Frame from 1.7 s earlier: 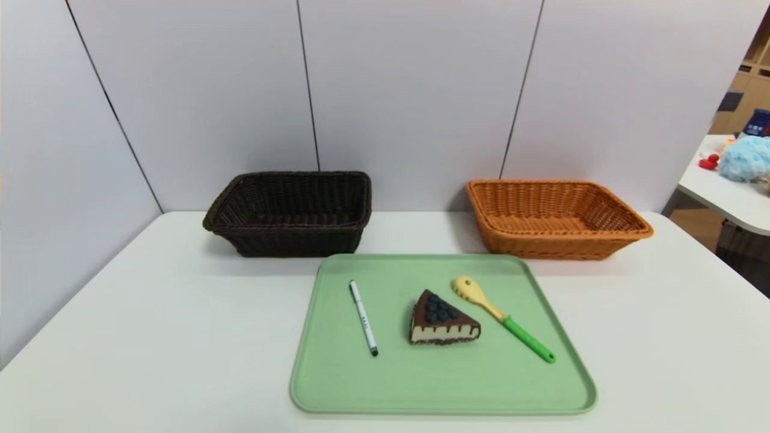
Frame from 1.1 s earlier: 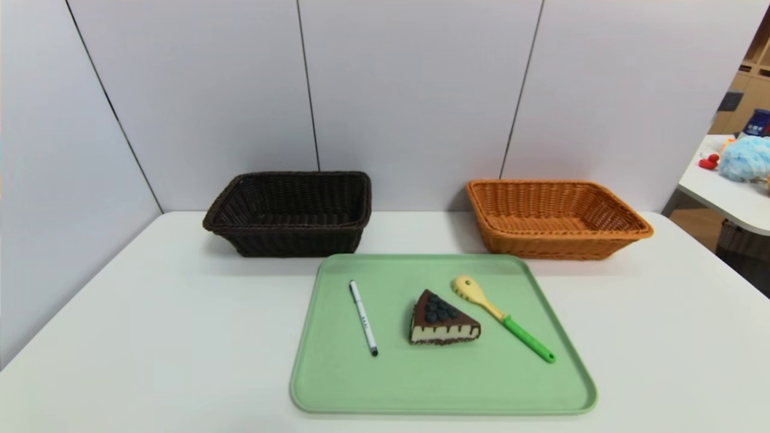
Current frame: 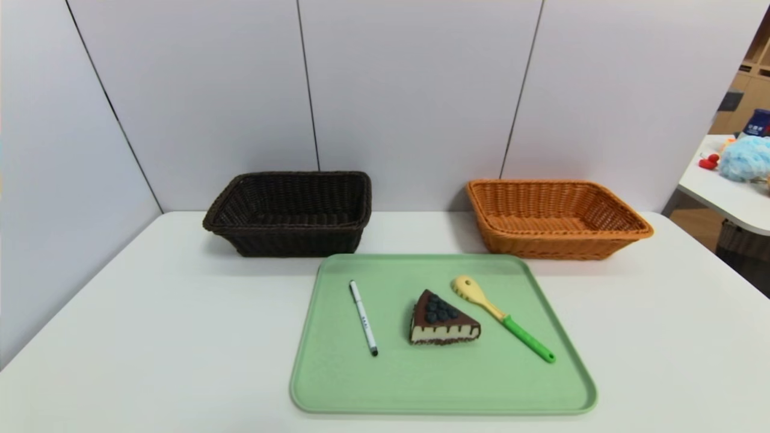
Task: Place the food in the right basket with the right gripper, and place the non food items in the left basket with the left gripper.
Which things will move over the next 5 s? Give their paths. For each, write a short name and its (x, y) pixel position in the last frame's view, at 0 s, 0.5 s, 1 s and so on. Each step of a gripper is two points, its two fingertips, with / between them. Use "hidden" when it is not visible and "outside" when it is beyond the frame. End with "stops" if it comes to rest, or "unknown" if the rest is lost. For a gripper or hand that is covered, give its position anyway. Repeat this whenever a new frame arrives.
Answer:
robot's left gripper: outside outside outside (51, 188)/(112, 205) (215, 214)/(262, 240) (256, 242)/(307, 259) (249, 246)/(302, 261) (245, 247)/(299, 262) (244, 245)/(298, 260) (244, 248)/(298, 263) (242, 254)/(296, 270)
robot's right gripper: outside outside outside outside (581, 321)/(616, 273) (494, 327)/(532, 286) (466, 383)/(499, 328) (443, 374)/(476, 321) (431, 363)/(465, 316) (426, 350)/(461, 308) (429, 335)/(447, 314)

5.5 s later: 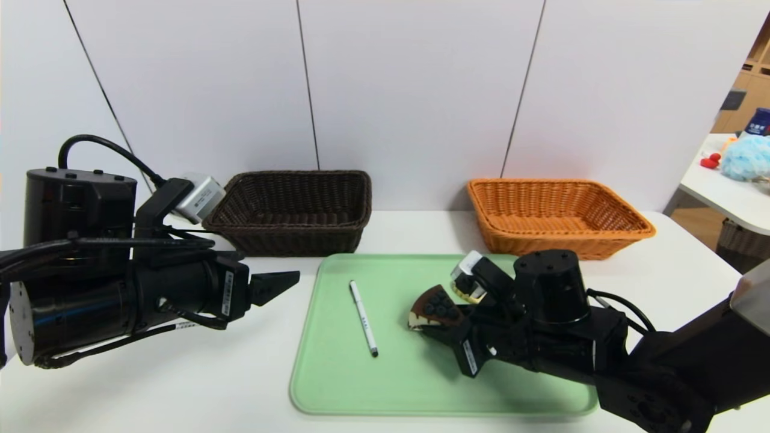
chocolate cake slice: (439, 312) (463, 247) (487, 182) (505, 138) (511, 135) (522, 144) (534, 162) (538, 168) (540, 168) (541, 191) (537, 222)
robot's left gripper: (241, 257)/(295, 274) (241, 263)/(294, 280) (243, 270)/(296, 288) (246, 275)/(297, 294) (247, 275)/(298, 294) (252, 266)/(302, 284) (244, 258)/(296, 274) stops
robot's right gripper: (430, 333)/(443, 319) (423, 281)/(438, 269) (456, 184)/(474, 179) (494, 160)/(513, 159) (498, 154)/(517, 152) (512, 155)/(530, 154) (528, 179)/(545, 178) (531, 182)/(548, 181) (533, 185)/(550, 184) (527, 178)/(563, 176) (521, 180)/(568, 176)

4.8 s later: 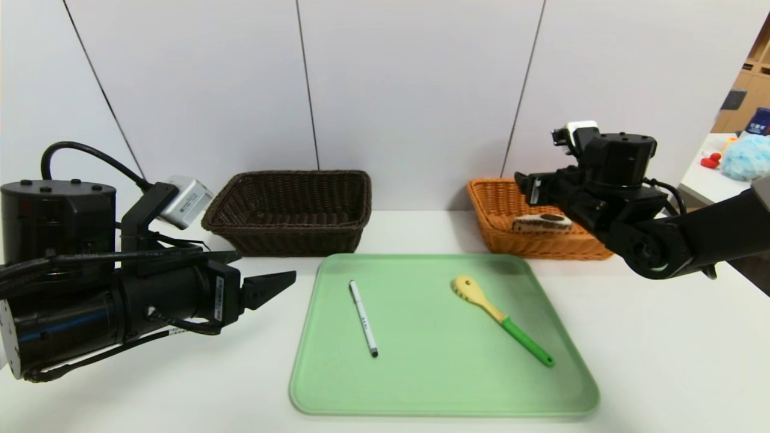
robot's left gripper: (238, 257)/(291, 274) (238, 257)/(290, 273) (239, 248)/(292, 265) (237, 211)/(294, 225) (247, 197)/(307, 214) (220, 185)/(292, 206) (227, 211)/(297, 239) (280, 247)/(360, 261) (324, 292)/(405, 301) (333, 299)/(402, 301) (333, 304)/(396, 304)
robot's right gripper: (523, 179)/(567, 176) (519, 180)/(569, 174) (543, 179)/(602, 170) (582, 201)/(655, 192) (584, 216)/(659, 203) (578, 222)/(653, 211) (583, 233)/(658, 223) (600, 246)/(678, 240) (612, 261)/(692, 255) (617, 263)/(698, 257) (632, 275)/(715, 269)

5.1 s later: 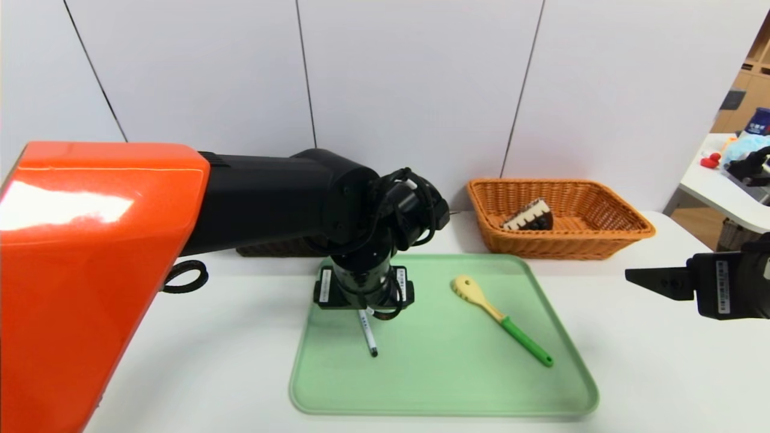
robot's left gripper: (335, 303)/(397, 303) (339, 304)/(399, 303) (340, 311)/(398, 305) (336, 320)/(394, 310) (333, 326)/(391, 314) (331, 328)/(389, 314) (329, 331)/(388, 320) (332, 330)/(391, 321) (349, 328)/(377, 324) (362, 326)/(363, 326) (371, 314)/(373, 314)
robot's right gripper: (637, 280)/(721, 275) (651, 295)/(737, 293) (654, 293)/(742, 290) stops

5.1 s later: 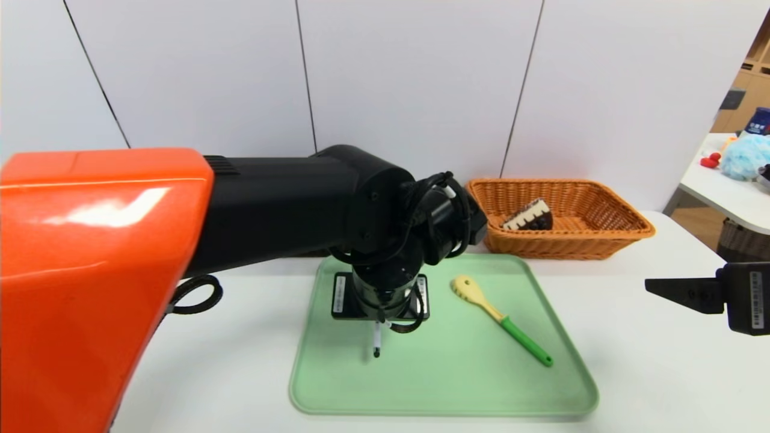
white pen: (379, 314) (373, 249) (341, 223) (307, 201) (282, 184) hidden hidden hidden hidden hidden hidden
robot's left gripper: (375, 311)/(377, 311) (377, 253)/(379, 253) (316, 174)/(317, 173) (282, 167)/(284, 167) (270, 185)/(289, 181) (260, 187)/(300, 178) (281, 165)/(334, 161) (357, 183)/(420, 178) (406, 248)/(471, 235) (430, 286)/(497, 273) (438, 305)/(505, 293)
robot's right gripper: (660, 294)/(747, 289) (660, 303)/(747, 298) (664, 313)/(750, 307) (668, 317)/(754, 310) (670, 317)/(756, 310) (666, 315)/(750, 308) (664, 319)/(748, 312) (670, 322)/(753, 315) (671, 338)/(755, 331) (659, 321)/(740, 316) (643, 319)/(719, 316)

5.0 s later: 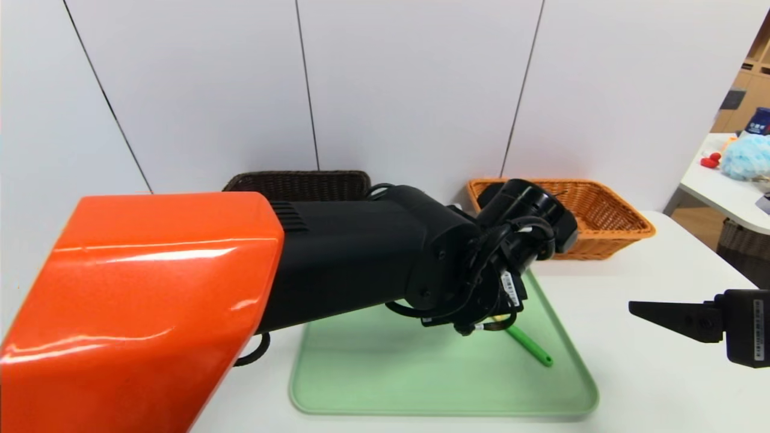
yellow and green pasta spoon: (499, 318) (499, 318) (499, 318) (499, 318) (489, 321) (479, 325) (470, 328) (470, 328) (470, 328) (468, 328) (459, 327)
robot's left gripper: (438, 305)/(505, 293) (444, 312)/(510, 304) (448, 309)/(513, 311) (449, 310)/(513, 315) (447, 307)/(509, 315) (426, 310)/(485, 326) (424, 304)/(486, 311) (423, 305)/(486, 311) (422, 315)/(485, 321) (434, 319)/(476, 323) (456, 326)/(460, 327)
robot's right gripper: (643, 319)/(719, 316) (644, 326)/(720, 323) (646, 330)/(722, 328) (645, 334)/(720, 331) (643, 336)/(718, 333) stops

